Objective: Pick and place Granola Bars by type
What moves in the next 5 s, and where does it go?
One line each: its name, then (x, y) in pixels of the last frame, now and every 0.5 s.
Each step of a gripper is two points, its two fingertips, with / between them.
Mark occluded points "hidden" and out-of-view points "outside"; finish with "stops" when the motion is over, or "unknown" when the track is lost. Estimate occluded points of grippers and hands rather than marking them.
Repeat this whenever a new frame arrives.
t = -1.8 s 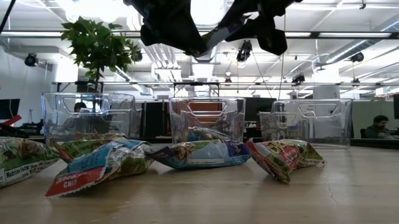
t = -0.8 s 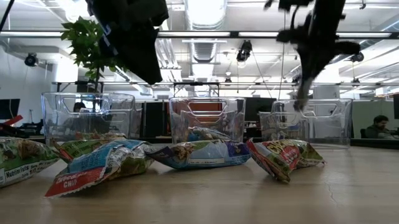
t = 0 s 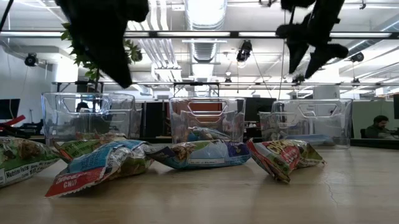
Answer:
blue, green and orange granola bar: (16, 161) (16, 161) (16, 161) (16, 161) (16, 161) (17, 159) (18, 156) (58, 153) (121, 83) (166, 41) (179, 36)
blue and red chocolate chip granola bar: (103, 166) (103, 166) (103, 166) (103, 166) (103, 166) (104, 166) (105, 167) (137, 166) (145, 166) stops
green, blue and red granola bar: (90, 152) (90, 152) (90, 152) (90, 152) (90, 152) (91, 152) (92, 152) (109, 151) (114, 152) stops
light blue and purple granola bar: (201, 154) (201, 154) (201, 154) (201, 154) (201, 154) (201, 154) (201, 154) (213, 154) (217, 154) stops
robot's left gripper: (127, 84)/(129, 82) (52, 107)/(34, 103) (36, 105)/(3, 102) (89, 80)/(70, 73) (38, 97)/outside (49, 121)/outside (47, 167)/outside (61, 153)/(33, 155) (86, 97)/(80, 95) (165, 40)/(166, 41) (172, 42)/(174, 45)
robot's right gripper: (291, 75)/(305, 80) (297, 46)/(299, 56) (310, 66)/(303, 72) (308, 68)/(305, 75) (307, 68)/(304, 74) (307, 68)/(305, 75) (306, 68)/(305, 75) (306, 68)/(305, 75) (295, 60)/(295, 70) (226, 16)/(237, 44) (207, 23)/(219, 50)

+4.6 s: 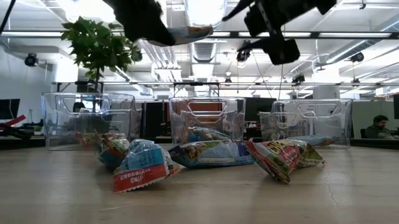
blue, green and orange granola bar: (175, 35) (180, 36) (186, 37) (190, 37) (190, 37) (203, 60) (206, 90) (209, 120) (211, 138) stops
robot's left gripper: (168, 38)/(170, 41) (175, 39)/(177, 41) (180, 37)/(182, 39) (182, 43)/(184, 44) (184, 42)/(186, 44) (161, 57)/(167, 61) (135, 78)/(144, 78) (123, 83)/(132, 82) (90, 107)/(102, 106) (99, 109)/(113, 104) (124, 96)/(141, 84)
robot's right gripper: (223, 23)/(236, 50) (205, 29)/(217, 55) (191, 27)/(201, 51) (192, 27)/(198, 43) (195, 34)/(198, 43) (204, 58)/(208, 64) (227, 96)/(233, 101) (205, 76)/(216, 83) (240, 65)/(247, 73) (304, 61)/(303, 71) (389, 95)/(371, 104)

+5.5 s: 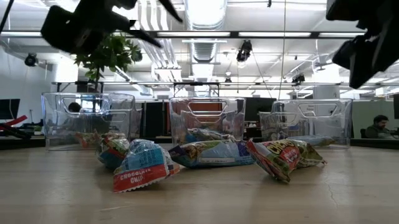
green and red Chewy granola bar: (285, 158) (285, 158) (285, 158) (285, 158) (285, 158) (287, 157) (269, 103) (206, 19) (196, 10) (195, 11) (193, 15)
robot's left gripper: (162, 45)/(177, 27) (143, 18)/outside (139, 16)/outside (134, 4)/outside (126, 2)/outside (126, 2)/outside (122, 8)/outside (132, 9)/outside outside (158, 10)/outside (173, 16)/outside
robot's right gripper: (376, 74)/(354, 89) (384, 60)/(345, 81) (363, 104)/(318, 106) (354, 126)/(288, 118) (325, 166)/(278, 151) (325, 175)/(292, 169) (313, 133)/(301, 134) (221, 26)/(221, 32) (213, 21)/(213, 27) (214, 23)/(215, 29) (209, 28)/(210, 34)

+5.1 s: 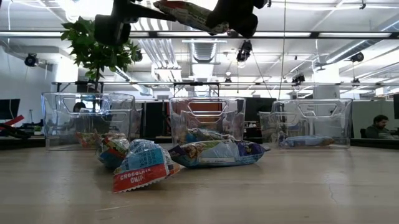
green and red Chewy granola bar: (192, 16) (191, 16) (190, 16) (162, 53) (107, 65) (89, 106) (91, 126) (93, 128) (95, 131) stops
robot's left gripper: (174, 17)/outside (176, 18)/(182, 1) (177, 15)/(181, 6) (153, 45)/(157, 40) (97, 49)/(101, 50) (86, 79)/(92, 81) (100, 69)/(110, 70) (137, 48)/(146, 41) (122, 31)/(130, 17) (120, 29)/(128, 14) (119, 30)/(128, 15)
robot's right gripper: (210, 28)/(210, 33) (209, 29)/(210, 34) (207, 28)/(208, 34) (240, 53)/(243, 59) (249, 52)/(252, 59) (248, 56)/(252, 62) (249, 56)/(253, 64) (276, 73)/(267, 84) (259, 70)/(245, 83) (241, 101)/(225, 107) (254, 159)/(235, 154)

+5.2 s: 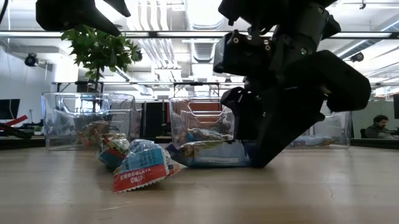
light blue and purple granola bar: (216, 154) (236, 109) (256, 63) (302, 76) (296, 126) (294, 136) stops
robot's left gripper: (119, 31)/(127, 17) (119, 31)/(127, 17) (121, 31)/(129, 17) (123, 30)/(131, 18) (123, 31)/(131, 18) (121, 32)/(129, 19) (117, 43)/(125, 31) (112, 45)/(120, 33) (110, 47)/(118, 34) stops
robot's right gripper: (257, 180)/(237, 171) (262, 175)/(252, 171) (260, 75)/(262, 77) (305, 75)/(310, 76) (294, 106)/(305, 109) (291, 44)/(288, 58) outside/(394, 86) outside outside outside outside

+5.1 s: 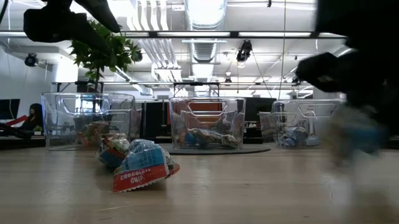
blue and red chocolate chip granola bar: (145, 166) (145, 166) (145, 166) (145, 166) (145, 166) (145, 166) (145, 166) (145, 166) (149, 165) (157, 165) (163, 165)
green, blue and red granola bar: (115, 152) (115, 152) (115, 152) (115, 152) (115, 152) (115, 152) (115, 152) (115, 152) (113, 150) (110, 146) (108, 143)
blue and orange granola bar: (355, 134) (264, 91) (216, 71) (192, 114) (185, 131) stops
robot's left gripper: (107, 47)/(116, 33) (125, 32)/(135, 19) (133, 28)/(142, 19) (136, 38)/(146, 30) (136, 40)/(146, 32) (132, 75)/(141, 65) (121, 90)/(112, 83) (118, 117)/(97, 122) (124, 127)/(104, 133) (118, 155)/(95, 161) (106, 139)/(99, 140)
robot's right gripper: (374, 159)/(364, 156) (257, 67)/(259, 69) (221, 81)/(223, 84) (189, 88)/(196, 98) (212, 78)/(222, 81) (242, 68)/(239, 72) (256, 64)/(253, 71) (269, 67)/(264, 73) (267, 69)/(262, 73) (266, 72)/(262, 76) (265, 76)/(261, 78)

